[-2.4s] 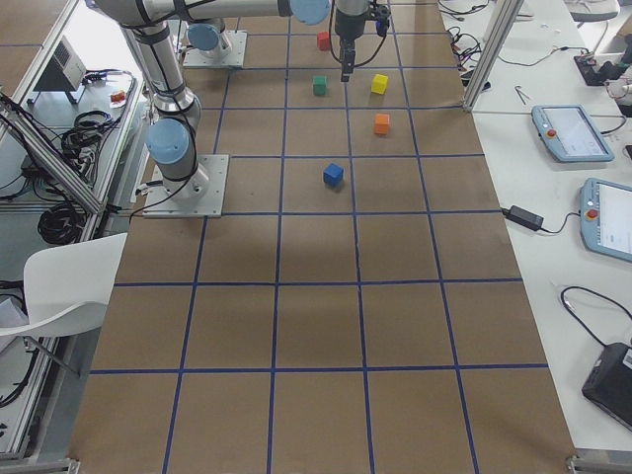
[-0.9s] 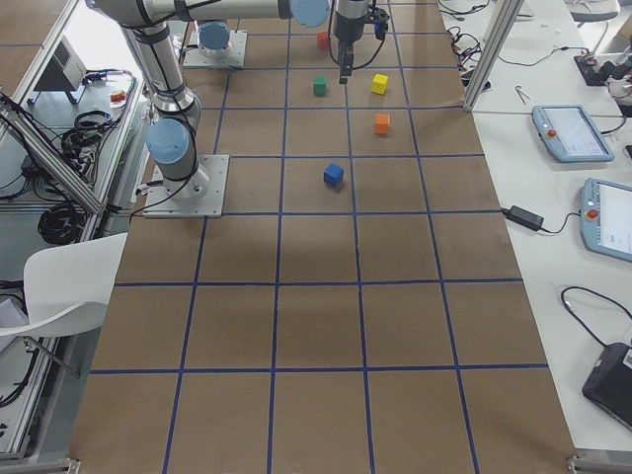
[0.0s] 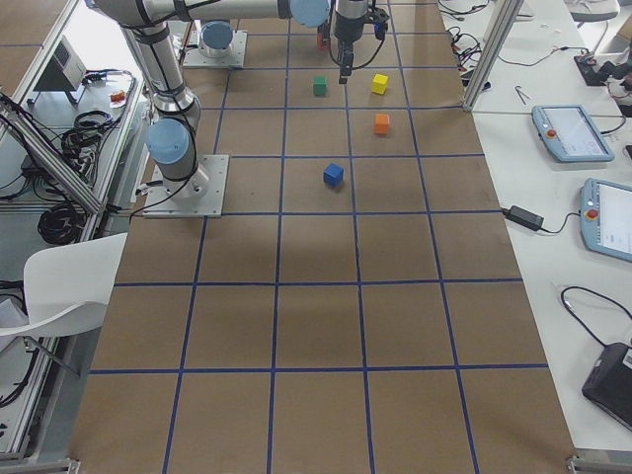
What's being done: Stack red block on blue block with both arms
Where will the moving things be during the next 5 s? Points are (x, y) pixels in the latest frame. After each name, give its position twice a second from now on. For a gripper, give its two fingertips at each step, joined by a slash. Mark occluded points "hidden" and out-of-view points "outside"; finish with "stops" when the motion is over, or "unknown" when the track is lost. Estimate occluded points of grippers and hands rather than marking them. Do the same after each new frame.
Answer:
red block: (324, 41) hidden hidden hidden (336, 100) (332, 115) stops
robot's left gripper: (320, 33)/(324, 44) (326, 36)/(329, 42) (346, 36)/(347, 42) (340, 68)/(341, 76) (333, 97)/(335, 105) (331, 110)/(332, 119) (339, 88)/(342, 102) (351, 36)/(357, 48) outside outside outside
robot's right gripper: (341, 64)/(343, 84) (341, 64)/(342, 84) (341, 64)/(342, 84) (341, 64)/(342, 84) (341, 64)/(343, 84) (341, 64)/(343, 84) (341, 64)/(342, 84) (339, 64)/(340, 84) (336, 70)/(337, 89) (338, 72)/(338, 90) (339, 80)/(341, 97)

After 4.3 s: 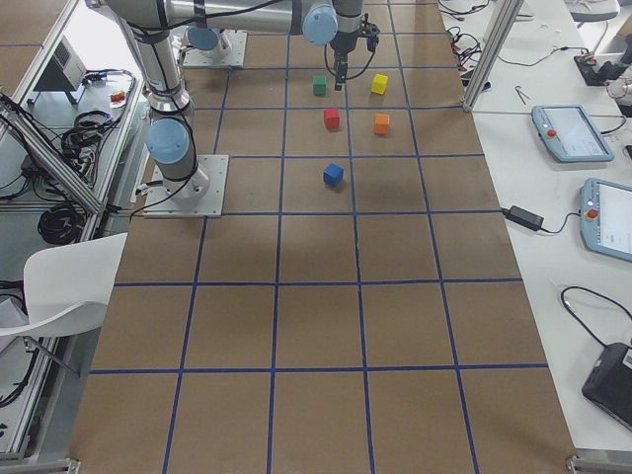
red block: (332, 118) (332, 118) (332, 118) (332, 118) (332, 121) (334, 134) (337, 146) (338, 155) (338, 160) stops
robot's right gripper: (337, 72)/(338, 91) (340, 76)/(341, 94) (334, 90)/(336, 107) (330, 106)/(331, 122) (329, 114)/(331, 124) (337, 113)/(339, 123) (340, 137)/(342, 149) (336, 149)/(336, 161) (338, 154)/(335, 165) stops

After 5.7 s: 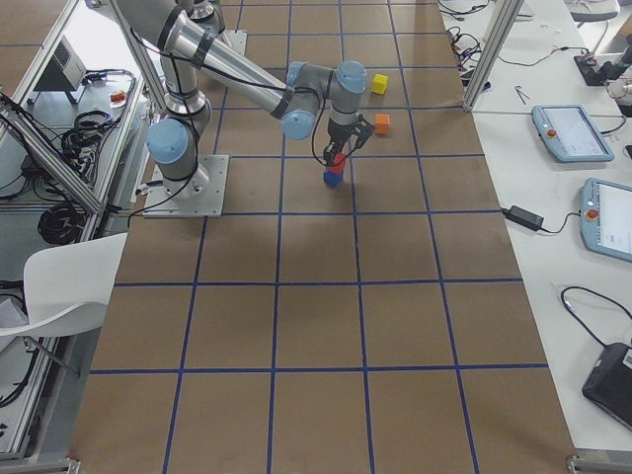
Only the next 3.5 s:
robot's right gripper: (337, 156)/(329, 166) (335, 158)/(328, 168) (338, 158)/(330, 168) (344, 151)/(332, 168) (358, 114)/(351, 133) (355, 66)/(357, 85) (350, 59)/(353, 77) (351, 61)/(353, 80)

